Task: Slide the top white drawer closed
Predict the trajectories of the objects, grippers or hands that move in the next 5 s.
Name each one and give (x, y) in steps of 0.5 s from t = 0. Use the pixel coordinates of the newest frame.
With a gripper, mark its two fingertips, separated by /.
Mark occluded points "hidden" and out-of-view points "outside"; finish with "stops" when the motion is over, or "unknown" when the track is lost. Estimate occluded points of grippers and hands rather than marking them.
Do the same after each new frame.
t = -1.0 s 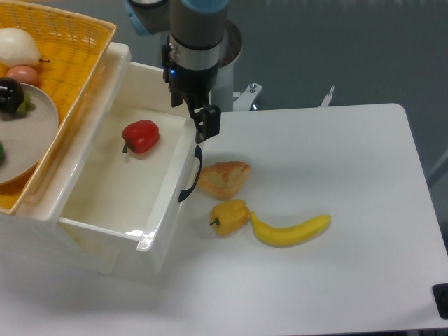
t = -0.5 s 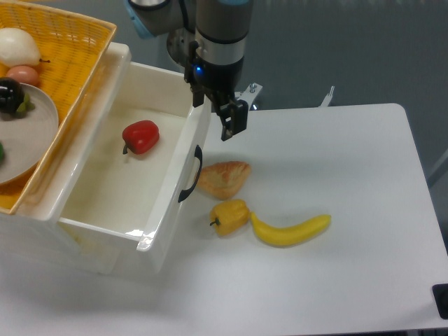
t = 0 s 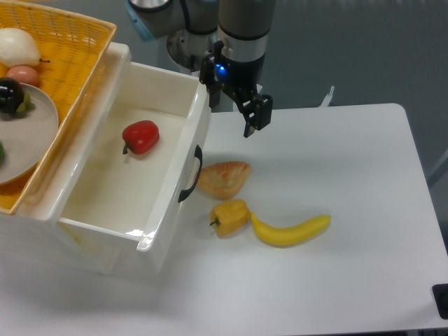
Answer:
white drawer with black handle: (137, 162) (137, 162) (137, 162) (137, 162) (137, 162) (137, 162) (137, 162) (137, 162) (137, 162) (133, 162) (127, 160)
gripper: (247, 134)/(215, 106) (262, 137)/(228, 112) (274, 161)/(237, 140) (278, 185)/(241, 169) (265, 204)/(230, 188) (255, 209)/(221, 193) (247, 211)/(214, 193) (243, 211)/(210, 194) (240, 212)/(207, 194) (236, 212)/(203, 193) (229, 212)/(196, 192)

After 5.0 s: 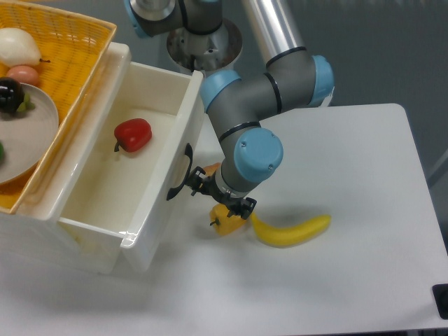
white drawer with black handle: (127, 160) (118, 158) (106, 155) (96, 152) (87, 150) (81, 148) (77, 148) stops
red bell pepper: (133, 134) (124, 132) (113, 130) (103, 128) (94, 126) hidden hidden hidden hidden hidden hidden
gripper: (229, 212)/(196, 192) (218, 210)/(186, 190) (206, 209)/(174, 188) (193, 210)/(162, 186) (183, 210)/(153, 185) (177, 209)/(147, 184) (172, 209)/(143, 183) (173, 208)/(144, 183) (182, 210)/(153, 184) (214, 208)/(185, 181) (259, 198)/(232, 168)

